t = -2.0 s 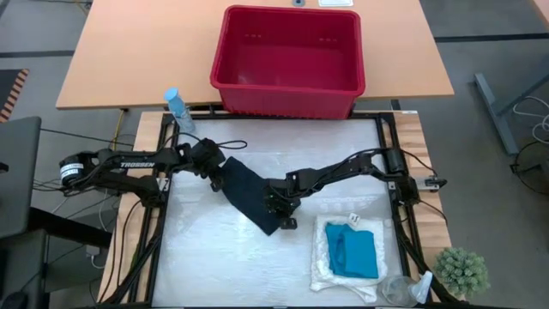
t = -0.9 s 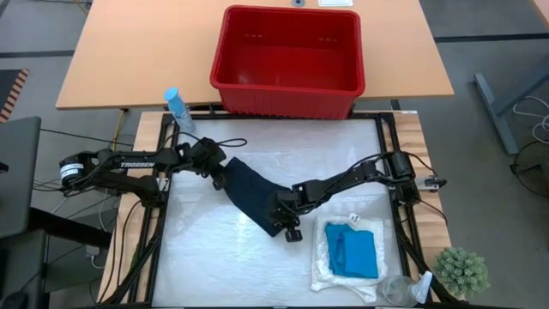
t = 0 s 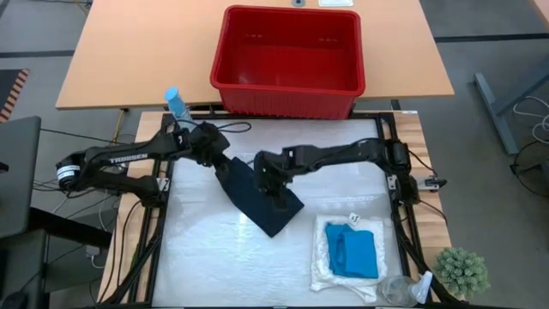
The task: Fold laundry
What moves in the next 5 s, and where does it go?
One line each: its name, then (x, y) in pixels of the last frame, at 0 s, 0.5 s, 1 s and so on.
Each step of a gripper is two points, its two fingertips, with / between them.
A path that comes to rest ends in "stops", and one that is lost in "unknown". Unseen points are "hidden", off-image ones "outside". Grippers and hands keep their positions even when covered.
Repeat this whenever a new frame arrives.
dark navy cloth: (259, 196) (259, 196) (259, 196) (264, 195) (270, 193) (270, 192) (270, 191) (272, 192) (274, 196) (275, 199) (261, 193)
robot's left gripper: (233, 163)/(233, 163) (226, 172)/(226, 172) (227, 177)/(227, 177) (233, 174)/(233, 174) (250, 159)/(250, 159) (239, 162)/(244, 166) (243, 162)/(248, 166) (240, 166)/(246, 170) (256, 176)/(259, 181) (262, 204)/(262, 204) (234, 200)/(234, 200)
robot's right gripper: (263, 199)/(262, 198) (269, 173)/(269, 172) (271, 167)/(270, 166) (271, 161)/(271, 160) (276, 149)/(276, 147) (268, 151)/(272, 143) (263, 149)/(268, 141) (265, 151)/(270, 144) (267, 143)/(272, 136) (276, 126)/(281, 119) (278, 138)/(283, 131)

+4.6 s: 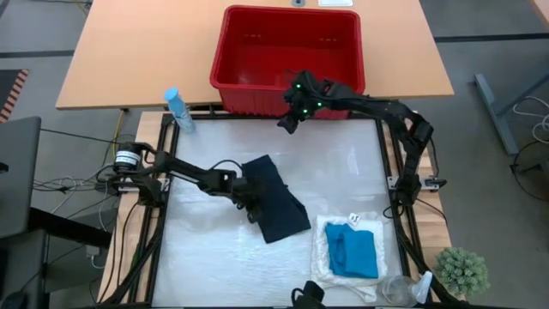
dark navy cloth: (275, 199) (257, 192) (238, 185) (238, 185) (244, 190) (255, 196) (255, 196) (255, 196) (253, 197) (252, 199) (265, 190)
robot's left gripper: (259, 207)/(259, 207) (230, 193)/(230, 193) (248, 163)/(248, 163) (250, 150)/(250, 150) (267, 172)/(267, 172) (285, 168)/(285, 168) (265, 169)/(265, 169) (264, 170)/(264, 170) (265, 173)/(265, 173) (265, 172)/(265, 172) (262, 176)/(262, 176)
robot's right gripper: (277, 125)/(282, 118) (276, 143)/(280, 135) (274, 143)/(278, 135) (291, 120)/(296, 113) (298, 115)/(302, 107) (300, 126)/(305, 119) (286, 147)/(291, 139) (281, 164)/(286, 157) (281, 173)/(286, 166) (286, 176)/(287, 175) (297, 162)/(297, 162)

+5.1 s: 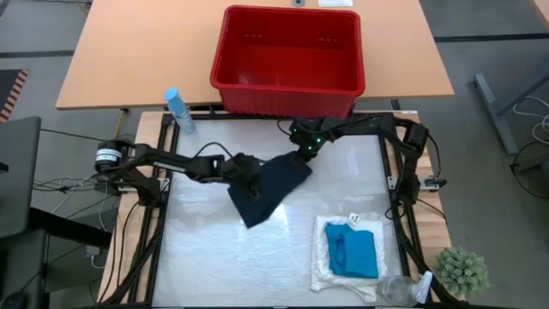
robot's left gripper: (263, 178)/(263, 178) (269, 186)/(269, 186) (271, 187)/(271, 187) (274, 183)/(274, 183) (272, 184)/(272, 184) (249, 193)/(249, 193) (249, 203)/(249, 203) (262, 201)/(262, 201) (268, 197)/(268, 197) (268, 195)/(268, 195) (252, 193)/(252, 193)
robot's right gripper: (299, 161)/(299, 161) (298, 163)/(298, 163) (293, 170)/(293, 170) (284, 176)/(284, 176) (278, 174)/(278, 174) (279, 172)/(279, 172) (280, 173)/(280, 173) (279, 177)/(279, 177) (272, 180)/(272, 180) (267, 185)/(267, 185) (265, 183)/(265, 183)

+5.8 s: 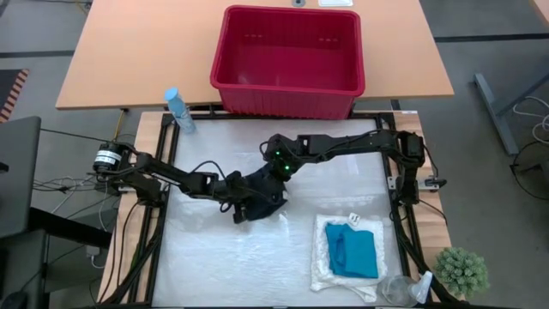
dark navy cloth: (261, 194) (261, 194) (261, 194) (261, 193) (261, 193) (261, 192) (261, 192) (260, 192) (257, 191) (250, 188) (246, 186)
robot's left gripper: (254, 201)/(254, 201) (254, 202)/(254, 202) (247, 196)/(247, 196) (253, 197)/(253, 197) (256, 195)/(254, 201) (251, 189)/(250, 189) (252, 191)/(252, 192) (254, 189)/(251, 197) (255, 192)/(255, 193) (244, 184)/(244, 184) (237, 186)/(237, 186)
robot's right gripper: (265, 187)/(265, 187) (264, 192)/(265, 189) (266, 186)/(269, 181) (274, 187)/(277, 181) (274, 187)/(277, 181) (275, 188)/(278, 182) (275, 188)/(277, 182) (276, 189)/(279, 182) (279, 193)/(281, 187) (278, 193)/(281, 187) (274, 193)/(276, 186)

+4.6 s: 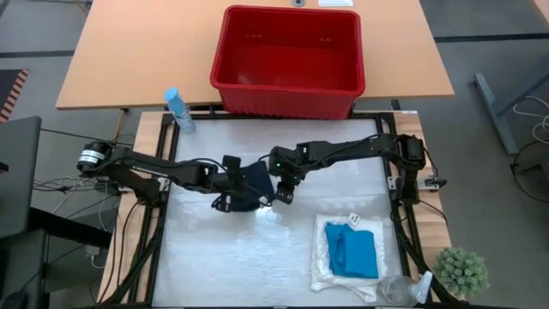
dark navy cloth: (249, 187) (245, 186) (239, 184) stops
robot's left gripper: (241, 184)/(241, 184) (234, 187)/(234, 187) (225, 182)/(225, 182) (225, 183)/(225, 183) (226, 179)/(226, 179) (236, 176)/(236, 177) (238, 186)/(238, 186) (225, 190)/(225, 190) stops
robot's right gripper: (277, 193)/(280, 187) (272, 194)/(274, 187) (260, 188)/(261, 181) (240, 185)/(240, 179) (237, 192)/(237, 189) (238, 193)/(239, 189) (239, 193)/(239, 189) (242, 190)/(243, 187) (256, 174)/(259, 170) (249, 170)/(257, 164) (245, 172)/(253, 167)

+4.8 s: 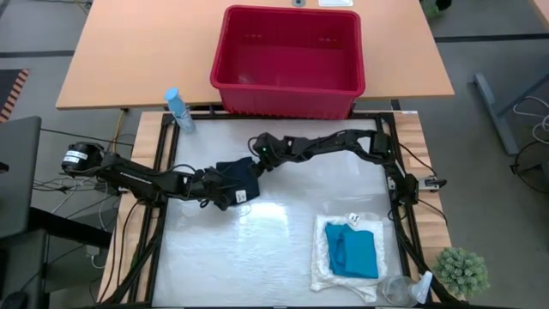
dark navy cloth: (238, 182) (240, 185) (243, 188) (258, 197) (282, 212) (306, 227) (329, 243) (343, 251) stops
robot's left gripper: (225, 190)/(225, 190) (226, 188)/(226, 188) (234, 186)/(234, 186) (245, 182)/(245, 182) (248, 174)/(248, 174) (248, 174)/(248, 174) (249, 172)/(249, 172) (249, 169)/(249, 169) (252, 168)/(252, 168) (254, 170)/(254, 170) (265, 176)/(267, 178)
robot's right gripper: (247, 172)/(254, 167) (244, 181)/(251, 177) (251, 183)/(251, 183) (265, 184)/(266, 184) (290, 201)/(291, 200) (300, 223)/(302, 223) (336, 243)/(337, 243) (371, 249)/(372, 249) (375, 249)/(378, 248) (365, 246)/(376, 242) (360, 240)/(371, 236)

